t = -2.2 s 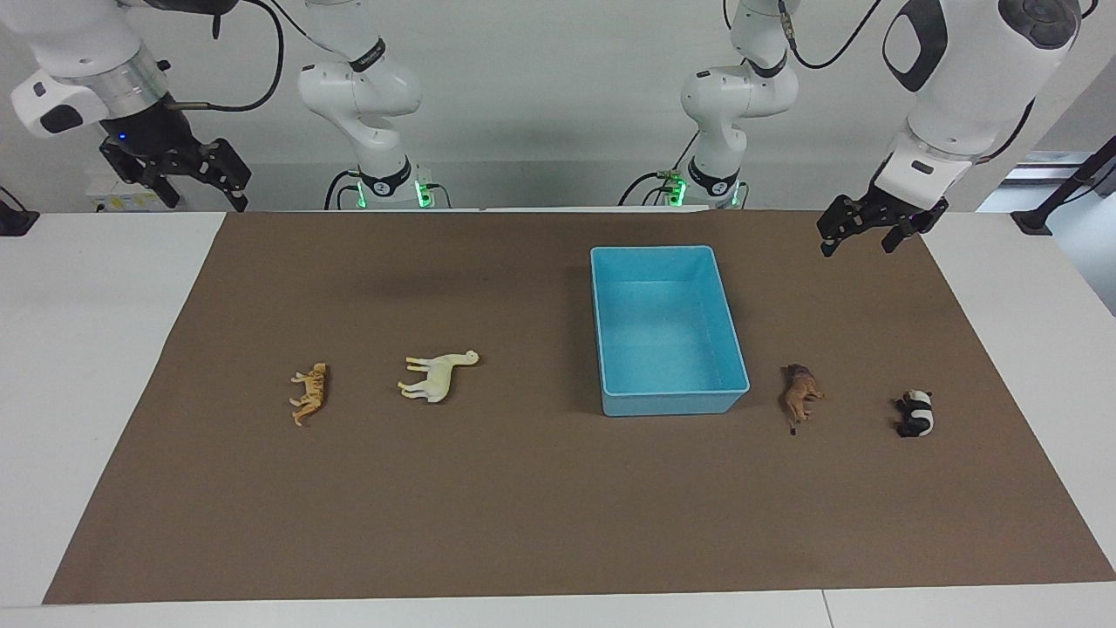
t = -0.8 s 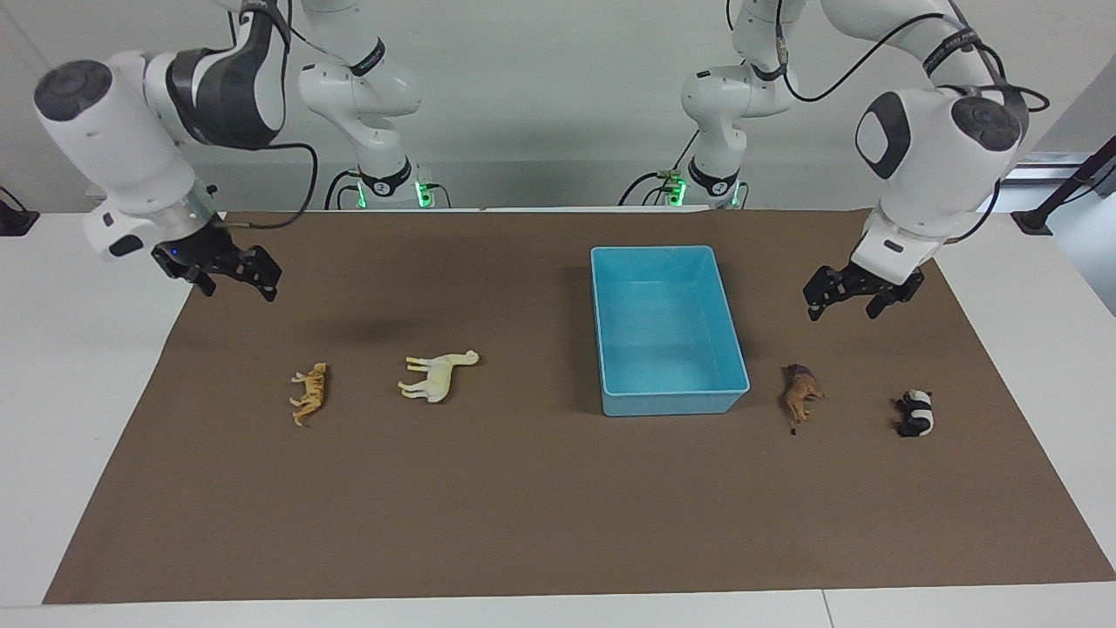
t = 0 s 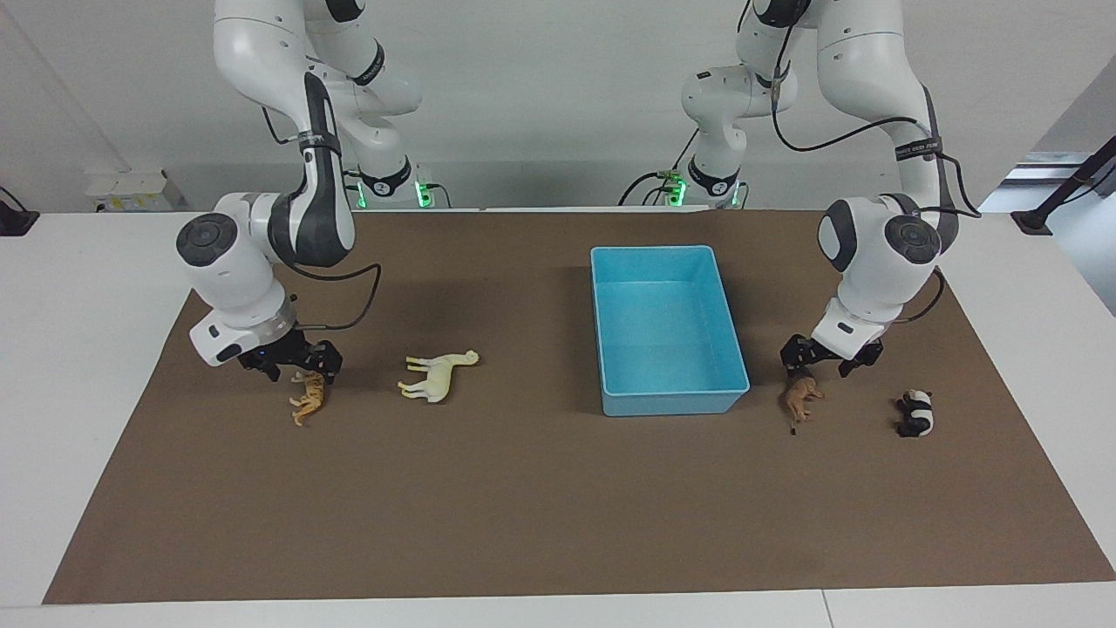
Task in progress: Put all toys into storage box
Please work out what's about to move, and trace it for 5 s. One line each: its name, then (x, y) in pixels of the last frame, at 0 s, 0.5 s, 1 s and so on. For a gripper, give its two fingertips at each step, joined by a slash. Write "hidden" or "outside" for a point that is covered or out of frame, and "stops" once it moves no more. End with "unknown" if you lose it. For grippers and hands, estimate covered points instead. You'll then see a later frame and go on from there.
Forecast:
orange toy tiger: (310, 392) (310, 392) (310, 394) (303, 397) (286, 386) (293, 317) (555, 262) (649, 320) (666, 372) stops
brown toy lion: (800, 392) (800, 392) (805, 393) (782, 378) (704, 338) (643, 330) stops
black and white toy panda: (915, 413) (915, 413) (915, 413) (915, 413) (915, 413) (915, 413) (915, 413) (915, 413) (915, 413) (906, 410) (833, 368)
robot's left gripper: (794, 374)/(842, 373) (788, 381)/(829, 379) (792, 383)/(816, 382) (808, 373)/(831, 371) (681, 317)/(706, 313) (733, 318)/(786, 313) (900, 372)/(955, 371) (921, 426)/(973, 422) (892, 424)/(940, 421) (900, 419)/(921, 418) (826, 374)/(847, 370)
robot's right gripper: (278, 379)/(329, 382) (283, 395)/(333, 398) (288, 397)/(337, 396) (303, 399)/(321, 398) (282, 389)/(301, 388) (279, 310)/(301, 309) (565, 258)/(586, 259) (657, 326)/(675, 327) (608, 323)/(658, 337) (462, 339)/(514, 359) (411, 380)/(459, 393)

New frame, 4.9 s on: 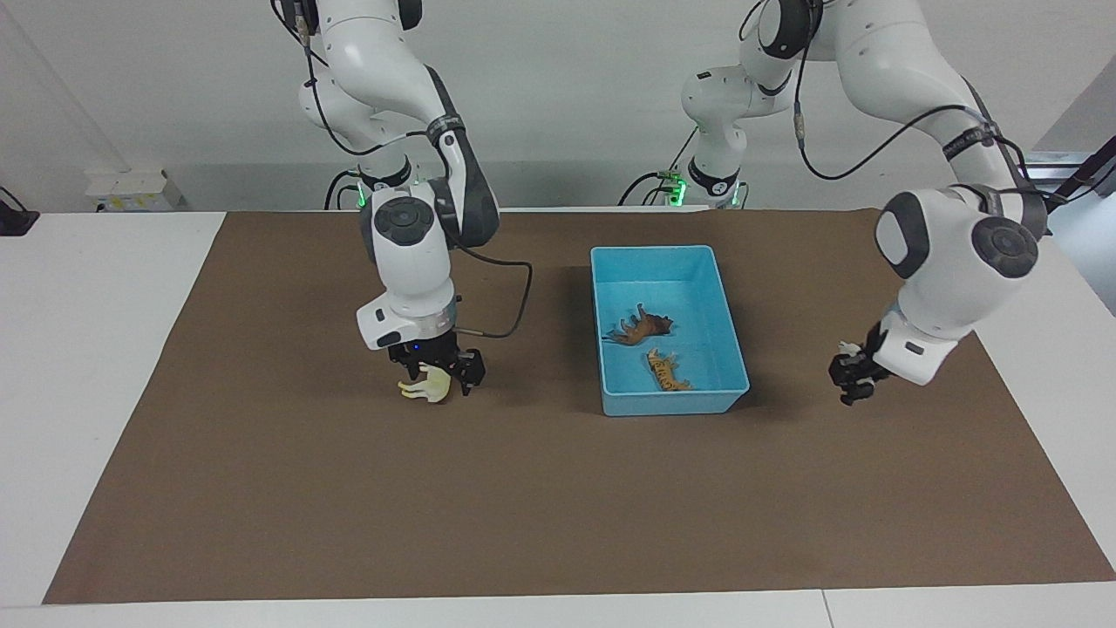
cream toy llama: (436, 375) (436, 375) (435, 375) (431, 372) (423, 365) (402, 363) (393, 365) (392, 365) (392, 365) (392, 365) (434, 356)
black and white toy panda: (856, 379) (713, 321) (693, 318) (695, 315) (704, 317) (704, 318) (704, 318) (706, 319) (710, 324) (699, 327) (691, 329)
robot's left gripper: (845, 386)/(867, 383) (687, 325)/(708, 318) (681, 324)/(726, 309) (701, 326)/(745, 309) (699, 325)/(743, 309) (699, 326)/(743, 309) (699, 326)/(743, 309) (699, 326)/(743, 309) (703, 327)/(733, 314) (703, 329)/(730, 316) (715, 315)/(760, 298)
robot's right gripper: (417, 378)/(465, 392) (409, 377)/(455, 385) (410, 384)/(455, 390) (422, 392)/(445, 395) (417, 377)/(442, 381) (392, 370)/(419, 375) (384, 373)/(411, 377) (383, 373)/(410, 378) (383, 373)/(410, 378) (383, 374)/(410, 378) (411, 362)/(439, 367)

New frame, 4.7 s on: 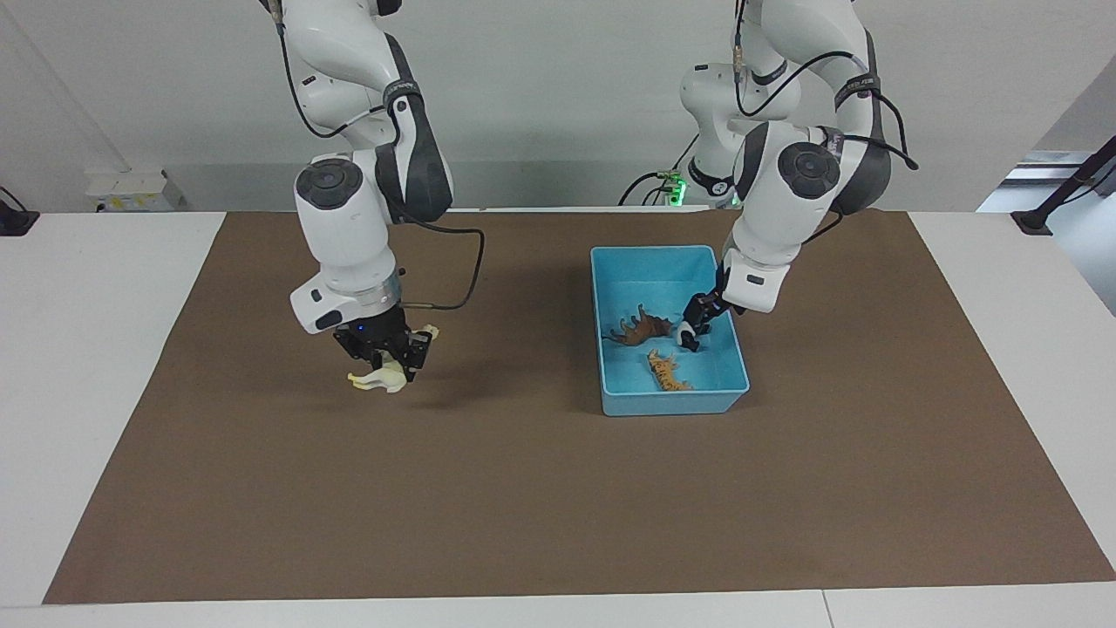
cream toy llama: (392, 365) (457, 351) (601, 324) (669, 345) (689, 367) stops
robot's left gripper: (698, 329)/(737, 312) (748, 294)/(797, 281) (809, 255)/(865, 251) (824, 235)/(881, 232) stops
robot's right gripper: (382, 374)/(410, 378) (446, 358)/(474, 363) (606, 328)/(633, 331) (666, 359)/(692, 362) (673, 348)/(710, 354) (653, 345)/(701, 356) (495, 358)/(552, 368) (296, 381)/(362, 380) (199, 315)/(263, 317) (182, 241)/(244, 241) (166, 230)/(232, 232)

